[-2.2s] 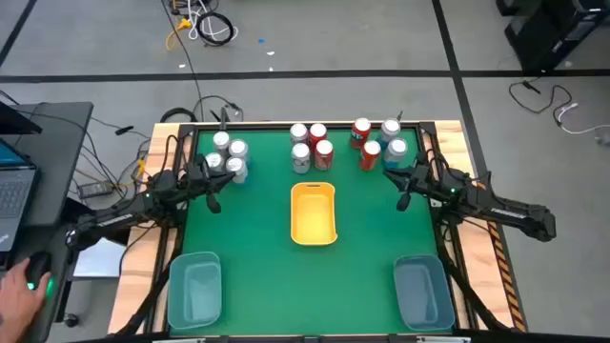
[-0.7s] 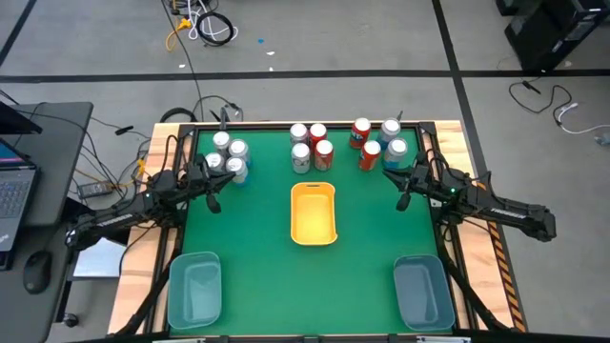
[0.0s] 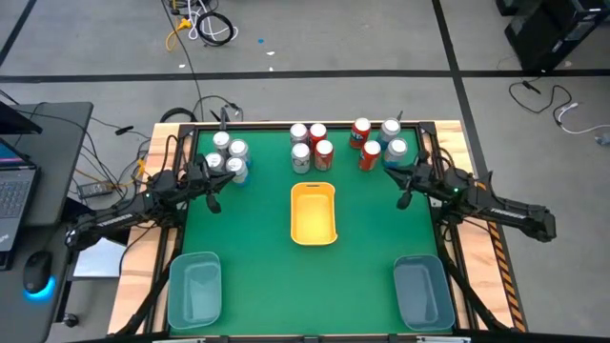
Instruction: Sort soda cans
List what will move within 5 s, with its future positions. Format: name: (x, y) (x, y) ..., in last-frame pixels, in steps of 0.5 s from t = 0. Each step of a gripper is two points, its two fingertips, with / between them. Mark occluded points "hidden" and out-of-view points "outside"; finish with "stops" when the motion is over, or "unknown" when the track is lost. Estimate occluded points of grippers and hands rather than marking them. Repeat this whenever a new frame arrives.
red soda can: (369, 155) (369, 155) (369, 155) (369, 155) (369, 155) (369, 155) (369, 155) (366, 162) (363, 171) (360, 180) (353, 182)
robot's right gripper: (384, 168)/(385, 166) (396, 154)/(397, 152) (377, 144)/(378, 142) (360, 143)/(367, 134) (362, 151)/(373, 138) (365, 155)/(374, 141) (366, 160)/(374, 147) (359, 177)/(366, 162) (360, 181)/(367, 163) (361, 186)/(367, 168) (356, 187)/(360, 172)

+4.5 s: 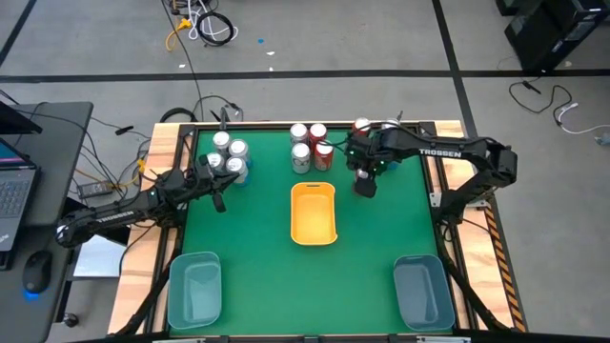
red soda can: (360, 180) (353, 182) (337, 186) (319, 191) (303, 195) stops
robot's right gripper: (361, 186)/(367, 168) (356, 187)/(360, 172) (331, 179)/(335, 161) (309, 196)/(310, 178) (305, 201)/(305, 184) (302, 204)/(302, 186) (301, 204)/(299, 180) (328, 165)/(329, 144) (358, 131)/(363, 120) (355, 131)/(363, 116) (356, 139)/(363, 124)

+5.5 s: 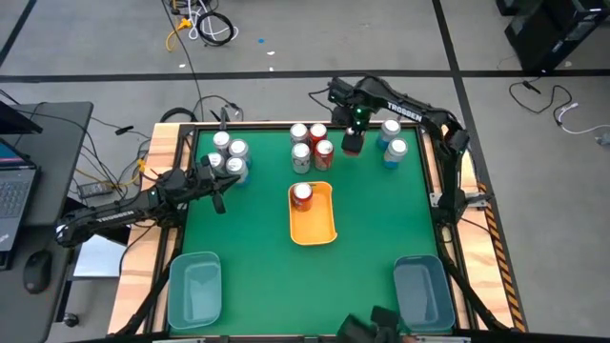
red soda can: (353, 141) (332, 171) (324, 211) (317, 214) (311, 218) (304, 222) (299, 222) stops
robot's right gripper: (351, 146)/(356, 131) (333, 184)/(333, 166) (328, 214)/(327, 195) (312, 218)/(313, 200) (308, 226)/(309, 209) (305, 225)/(307, 208) (301, 227)/(303, 206) (298, 225)/(298, 203) (322, 224)/(321, 221) (309, 227)/(309, 226) (318, 228)/(318, 228)

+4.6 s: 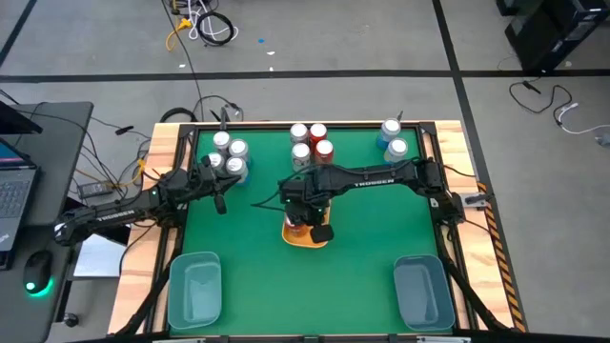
red soda can: (323, 155) (323, 155) (323, 155) (323, 155) (323, 155) (323, 155) (323, 155) (323, 155) (322, 157) (329, 170) (322, 206)
robot's right gripper: (308, 226)/(308, 226) (318, 229)/(318, 229) (318, 219)/(318, 219) (312, 230)/(312, 230) (307, 228)/(307, 228) (322, 210)/(323, 205) (322, 162)/(332, 149) (319, 154)/(330, 140) (314, 158)/(323, 147) (326, 171)/(334, 157) (315, 216)/(321, 201)

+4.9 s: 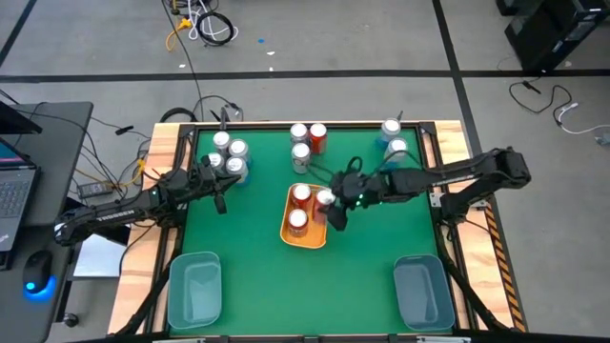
red soda can: (323, 206) (320, 208) (316, 209) (314, 210) (314, 209) (314, 209) (313, 212) (312, 212) hidden hidden hidden
robot's right gripper: (318, 209)/(324, 195) (308, 224)/(314, 209) (311, 217)/(316, 200) (309, 216)/(314, 199) (313, 215)/(318, 196) (311, 212)/(316, 196) (307, 216)/(313, 193) (306, 209)/(307, 205) (301, 226)/(301, 226) (295, 231)/(295, 231) (296, 226)/(296, 226)

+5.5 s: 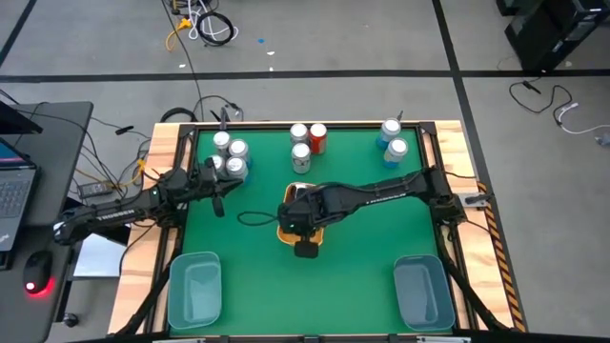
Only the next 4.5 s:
red soda can: hidden hidden (295, 220) (292, 216) (288, 208) stops
robot's right gripper: (297, 229)/(297, 228) (295, 230)/(292, 209) (295, 230)/(290, 207) (292, 224)/(289, 205) (289, 210)/(288, 192) (284, 208)/(283, 186) (292, 176)/(292, 153) (313, 136)/(318, 118) (315, 140)/(320, 123) (314, 138)/(319, 123)

